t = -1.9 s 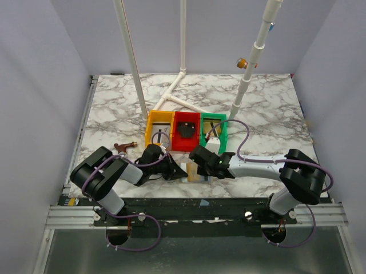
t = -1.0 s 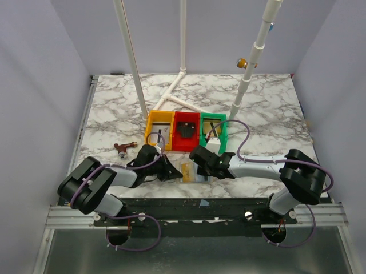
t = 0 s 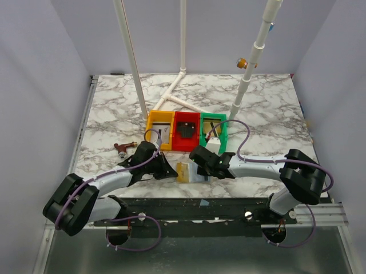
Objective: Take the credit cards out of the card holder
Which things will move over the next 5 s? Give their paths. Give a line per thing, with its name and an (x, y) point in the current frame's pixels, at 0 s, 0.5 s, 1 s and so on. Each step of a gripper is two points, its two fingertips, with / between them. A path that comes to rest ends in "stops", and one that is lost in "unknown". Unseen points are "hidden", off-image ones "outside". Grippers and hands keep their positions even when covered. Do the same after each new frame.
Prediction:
gold credit card: (182, 172) (183, 169) (183, 168) (187, 162) (190, 157) (194, 151) (196, 145) (197, 141) (200, 140) (210, 131) (210, 131)
robot's left gripper: (177, 174)/(177, 174) (178, 170)/(178, 170) (178, 169)/(178, 169) (179, 167)/(179, 167) (182, 162)/(182, 162) (188, 152)/(188, 152) (190, 143)/(190, 143) (190, 144)/(190, 144) (184, 150)/(191, 145) (178, 149)/(189, 144) (176, 150)/(188, 146)
robot's right gripper: (200, 171)/(200, 171) (201, 170)/(201, 170) (205, 173)/(206, 173) (193, 164)/(212, 165) (196, 143)/(211, 147) (195, 141)/(205, 144) (196, 140)/(200, 143) (198, 141)/(198, 141) (200, 139)/(200, 139) (216, 130)/(216, 130) (217, 126)/(217, 126)

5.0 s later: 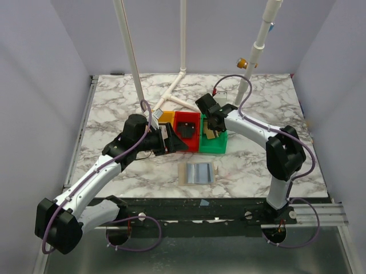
robot's left gripper: (176, 150)/(188, 146) (176, 150)/(188, 146) (175, 150)/(187, 146) (175, 150)/(187, 147) (175, 150)/(187, 147) (175, 152)/(187, 148) (185, 164)/(198, 161) (196, 170)/(201, 169) (200, 171)/(200, 171) (207, 171)/(207, 171) (205, 173)/(205, 173)
robot's right gripper: (217, 126)/(217, 126) (217, 125)/(217, 125) (215, 125)/(216, 125) (210, 124)/(216, 123) (200, 118)/(219, 118) (199, 122)/(219, 122) (207, 144)/(226, 147) (212, 159)/(229, 163) (211, 160)/(227, 164) (212, 159)/(229, 164) (213, 160)/(230, 165)

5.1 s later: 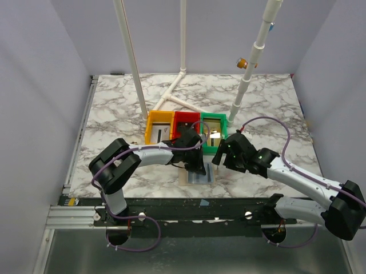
robot's left gripper: (205, 173)/(205, 173) (198, 172)/(198, 172) (193, 172)/(193, 172) (192, 172)/(192, 172) (189, 172)/(189, 172) (185, 169)/(185, 169) (190, 164)/(190, 164) (190, 173)/(190, 173) (189, 173)/(192, 172) stops
robot's right gripper: (213, 160)/(230, 166) (211, 165)/(228, 169) (205, 166)/(218, 168) (201, 168)/(206, 169) (200, 170)/(201, 170) (197, 170)/(199, 170) (197, 170)/(198, 170) (201, 170)/(202, 170) (202, 170)/(203, 170) stops

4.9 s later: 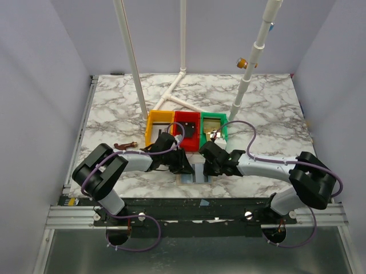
silver card with black stripe: (198, 174) (197, 174) (197, 173) (196, 173) (196, 173) (195, 173) (194, 173) (192, 173) (189, 173) (186, 173) (184, 173)
robot's left gripper: (191, 172)/(194, 171) (192, 172)/(193, 171) (191, 175)/(192, 175) (191, 175)/(191, 174) (191, 174)/(191, 174) (188, 174)/(188, 174) (187, 174)/(187, 174) (186, 174)/(186, 174) (184, 174)/(184, 174) (181, 174)/(181, 174) (179, 174)/(179, 174)

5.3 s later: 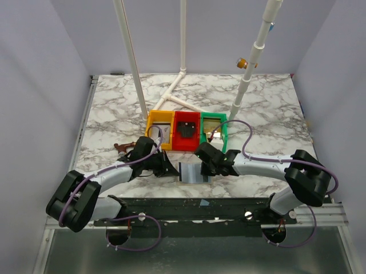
silver card with black stripe: (184, 172) (184, 171) (180, 162) (176, 153) (172, 144) (167, 134) (162, 125) (161, 130) (162, 133) stops
robot's left gripper: (178, 173)/(178, 173) (178, 171)/(178, 171) (178, 170)/(178, 170) (175, 163)/(175, 163) (166, 142)/(166, 142) (160, 128)/(160, 128) (159, 124)/(159, 124) (160, 128)/(160, 128) (161, 131)/(161, 131) (161, 132)/(162, 132) (160, 130)/(167, 129)
robot's right gripper: (203, 171)/(203, 171) (208, 171)/(208, 171) (205, 166)/(211, 167) (200, 158)/(220, 160) (203, 156)/(223, 158) (205, 156)/(225, 159) (205, 156)/(225, 158) (206, 156)/(226, 159) stops

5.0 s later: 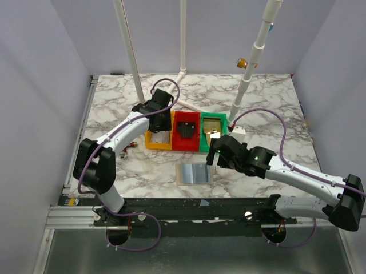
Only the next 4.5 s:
robot's left gripper: (160, 129)/(168, 129) (160, 135)/(178, 133) (178, 158)/(194, 158) (198, 167)/(214, 168) (210, 170)/(211, 170) (208, 173)/(208, 173) (206, 173)/(206, 173) (201, 173)/(201, 173) (194, 173)/(194, 173) (191, 173)/(191, 173)
robot's right gripper: (208, 157)/(228, 160) (207, 158)/(227, 161) (211, 156)/(231, 160) (219, 153)/(238, 160) (219, 154)/(238, 160) (217, 154)/(237, 161) (216, 155)/(236, 161) (214, 156)/(234, 161) (207, 160)/(226, 163) (203, 163)/(213, 165)

